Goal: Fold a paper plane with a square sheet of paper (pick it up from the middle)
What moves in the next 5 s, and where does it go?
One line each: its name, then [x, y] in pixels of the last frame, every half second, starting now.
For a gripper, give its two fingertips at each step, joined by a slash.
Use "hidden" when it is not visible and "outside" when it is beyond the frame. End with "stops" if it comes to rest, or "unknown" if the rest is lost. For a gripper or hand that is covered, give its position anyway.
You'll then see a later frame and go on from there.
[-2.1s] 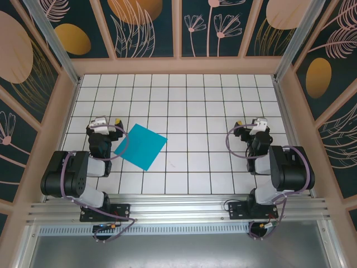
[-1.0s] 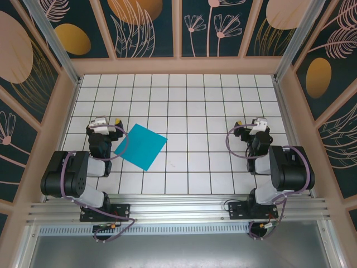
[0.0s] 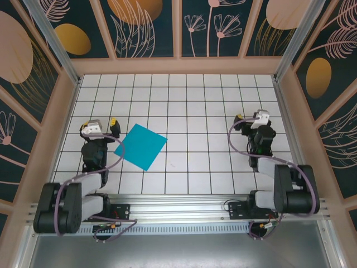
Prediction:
teal paper sheet: [141, 147] [141, 147] [141, 147] [141, 147] [141, 147] [148, 147] [174, 153] [179, 153] [179, 152] [179, 150] [182, 149]
robot's left gripper: [91, 121]/[112, 119] [81, 119]/[100, 112] [97, 129]/[111, 121] [103, 137]/[116, 127] [104, 142]/[118, 131] [110, 143]/[122, 134] [121, 148]/[132, 139] [125, 150]/[137, 143] [123, 150]/[136, 142] [123, 146]/[135, 139] [124, 143]/[136, 137]
robot's right gripper: [240, 115]/[259, 117] [222, 113]/[235, 118] [189, 123]/[200, 126] [166, 124]/[174, 126] [140, 131]/[149, 131] [146, 133]/[154, 132] [181, 139]/[188, 141] [176, 147]/[184, 146] [167, 150]/[175, 148] [171, 139]/[180, 141] [177, 132]/[188, 135]

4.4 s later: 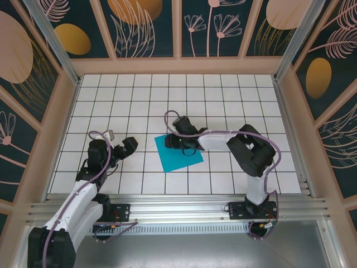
teal paper sheet: [178, 150] [181, 149] [184, 148] [183, 146] [181, 145] stops
robot's left gripper: [123, 147]/[135, 140] [124, 144]/[136, 137] [124, 141]/[136, 133] [131, 140]/[143, 132] [132, 141]/[145, 133] [129, 138]/[142, 130] [128, 138]/[142, 131] [128, 138]/[142, 131] [135, 144]/[148, 137] stops
robot's right gripper: [168, 143]/[177, 143] [177, 135]/[187, 139] [182, 130]/[194, 133] [182, 139]/[194, 141] [179, 137]/[191, 138] [176, 138]/[188, 135] [172, 140]/[188, 139] stops

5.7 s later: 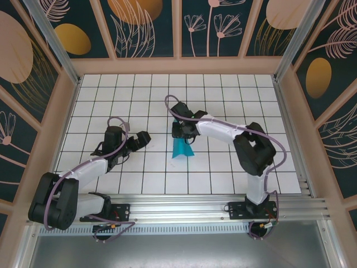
teal paper sheet: [181, 138] [181, 133] [186, 139] [191, 145] stops
robot's left gripper: [136, 144]/[149, 137] [136, 141]/[149, 134] [139, 142]/[151, 134] [152, 138]/[163, 134] [165, 139]/[177, 135] [167, 138]/[178, 134] [168, 137]/[179, 134] [173, 138]/[182, 136] [175, 138]/[182, 136] [182, 140]/[185, 139] [181, 139]/[183, 139]
robot's right gripper: [176, 133]/[182, 134] [181, 129]/[186, 131] [186, 136]/[194, 141] [192, 141]/[203, 145] [196, 140]/[207, 145] stops

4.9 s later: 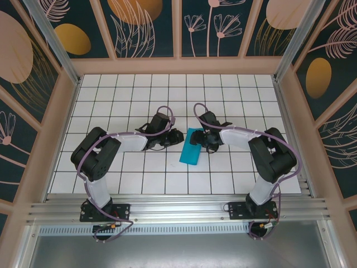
robot's left gripper: [181, 139]/[183, 139] [182, 140]/[184, 139] [183, 140]/[185, 139] [183, 141]/[185, 140] [189, 138]/[190, 138] [187, 143]/[188, 142] stops
robot's right gripper: [195, 142]/[208, 146] [195, 143]/[208, 146] [195, 142]/[208, 146] [195, 143]/[208, 146] [196, 143]/[208, 146] [196, 144]/[208, 146] [195, 143]/[208, 146] [194, 141]/[207, 145] [200, 135]/[203, 136] [195, 140]/[196, 140] [197, 147]/[198, 148]

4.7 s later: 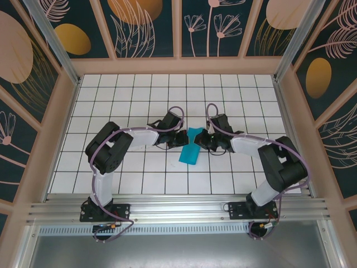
robot's right gripper: [195, 142]/[196, 142] [199, 149]/[200, 150] [199, 147]/[200, 148] [200, 154]/[201, 154] [197, 154]/[197, 154] [196, 152]/[197, 153] [196, 158]/[197, 159] [193, 160]/[194, 161] [194, 160]/[195, 160] [196, 162]/[197, 162] [198, 136]/[199, 137]

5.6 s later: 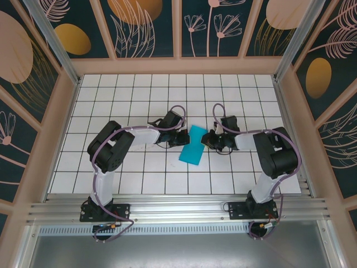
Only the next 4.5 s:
robot's left gripper: [188, 142]/[188, 142] [188, 142]/[188, 142] [188, 142]/[188, 142] [188, 142]/[188, 142] [188, 142]/[189, 142] [184, 139]/[187, 139] [163, 140]/[168, 139] [152, 144]/[159, 142] [162, 142]/[165, 141] [188, 135]/[191, 134]
robot's right gripper: [201, 142]/[202, 142] [203, 134]/[204, 135] [204, 131]/[205, 132] [206, 130]/[207, 131] [207, 128]/[208, 129] [210, 121]/[213, 123] [209, 141]/[214, 144] [206, 143]/[211, 146] [201, 134]/[203, 135] [203, 133]/[204, 134]

